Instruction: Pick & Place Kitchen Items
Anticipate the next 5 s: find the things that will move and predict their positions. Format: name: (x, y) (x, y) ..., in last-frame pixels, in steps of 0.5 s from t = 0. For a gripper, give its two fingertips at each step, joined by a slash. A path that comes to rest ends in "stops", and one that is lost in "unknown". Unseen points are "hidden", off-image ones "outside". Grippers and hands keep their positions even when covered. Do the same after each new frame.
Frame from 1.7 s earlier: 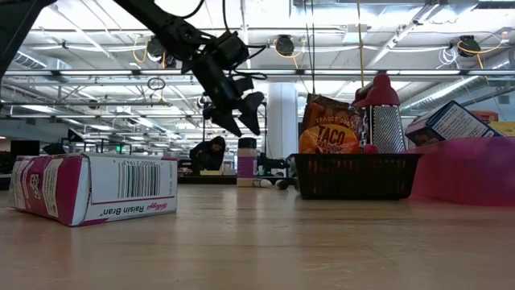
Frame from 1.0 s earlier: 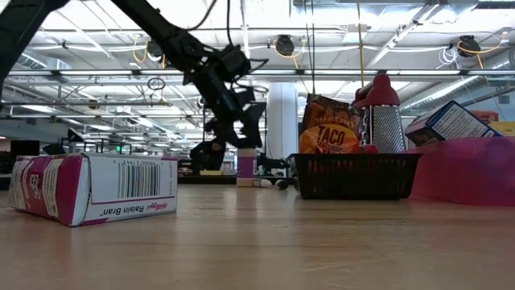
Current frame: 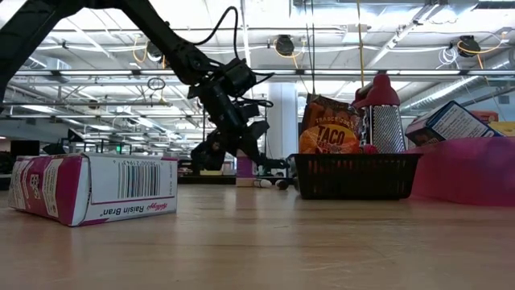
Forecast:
spice jar with purple label and black cap: (245, 162) (262, 119) (294, 85) (324, 83) (348, 109) (365, 138) (369, 150) stops
robot's left gripper: (250, 162)/(260, 162) (264, 118)/(274, 114) (304, 76)/(314, 68) (325, 75)/(335, 65) (346, 96)/(359, 87) (362, 117)/(376, 109) (361, 124)/(378, 115) (350, 92)/(371, 81) (304, 110)/(325, 106) (291, 118)/(311, 114) (294, 135)/(315, 132)

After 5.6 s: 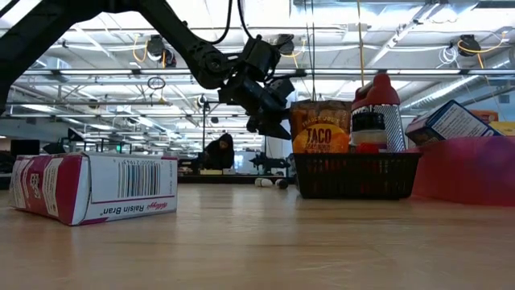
robot's left gripper: (294, 137)/(315, 135) (298, 137)/(313, 136) (308, 136)/(309, 136) (308, 137)/(308, 137) (303, 134)/(303, 134) (300, 131)/(309, 129) (307, 137)/(320, 135) (312, 139)/(313, 139) (304, 129)/(305, 129) (278, 71)/(279, 71) (215, 2)/(216, 1)

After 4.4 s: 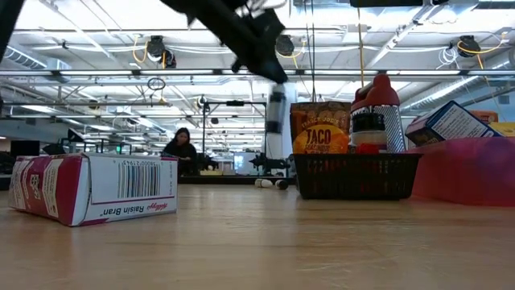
robot's left gripper: (287, 82)/(288, 81) (231, 19)/(231, 18) outside outside outside outside outside outside outside outside (93, 42)/(87, 27)

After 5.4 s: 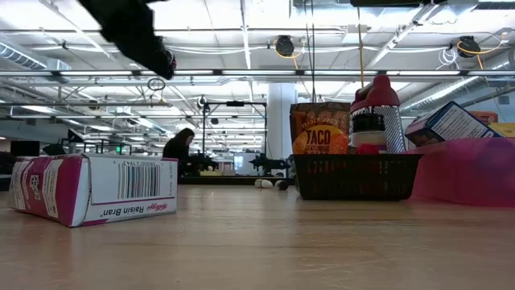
robot's left gripper: (172, 78)/(173, 75) (232, 120)/(233, 121) (245, 160)/(247, 161) (260, 160)/(260, 163) (269, 167)/(265, 173) (268, 166)/(264, 172) (269, 173)/(264, 179) (265, 174)/(260, 180) (264, 174)/(257, 180) (261, 175)/(254, 180) (264, 173)/(258, 177)
robot's right gripper: outside outside (349, 2)/(351, 2) (345, 8)/(347, 8) (345, 10)/(347, 10) (344, 11)/(346, 11) (342, 16)/(344, 16) (338, 14)/(340, 14) (335, 18)/(337, 18) stops

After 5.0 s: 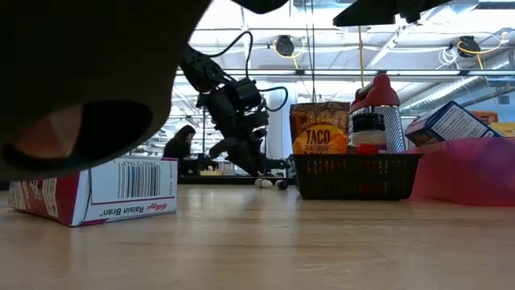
robot's left gripper: (264, 173)/(258, 177) (265, 171)/(257, 175) (259, 175)/(251, 178) (266, 136)/(262, 135) (252, 107)/(246, 98) (245, 108)/(240, 99) (252, 98)/(247, 88) (262, 87)/(258, 77) stops
robot's right gripper: (334, 20)/(336, 20) (335, 25)/(338, 26) (335, 25)/(337, 26) (327, 36)/(329, 37) (309, 76)/(312, 77) (316, 109)/(319, 110) (320, 153)/(323, 154) (316, 162)/(323, 163) (307, 180)/(312, 179) (322, 154)/(324, 153) (336, 144)/(335, 142)

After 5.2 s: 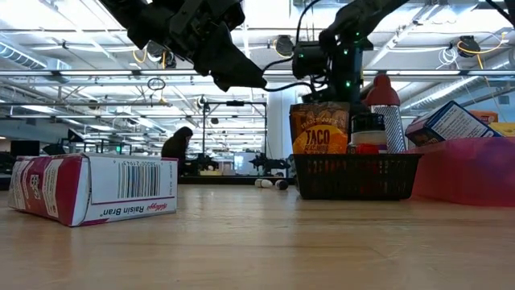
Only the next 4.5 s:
robot's right gripper: (343, 153)/(341, 151) (342, 172)/(340, 171) (341, 176)/(339, 175) (347, 186)/(344, 184) (342, 181)/(340, 179) (334, 178)/(331, 176) (332, 180)/(328, 177) (336, 189)/(330, 183) (336, 189)/(335, 188) (320, 150)/(320, 149)

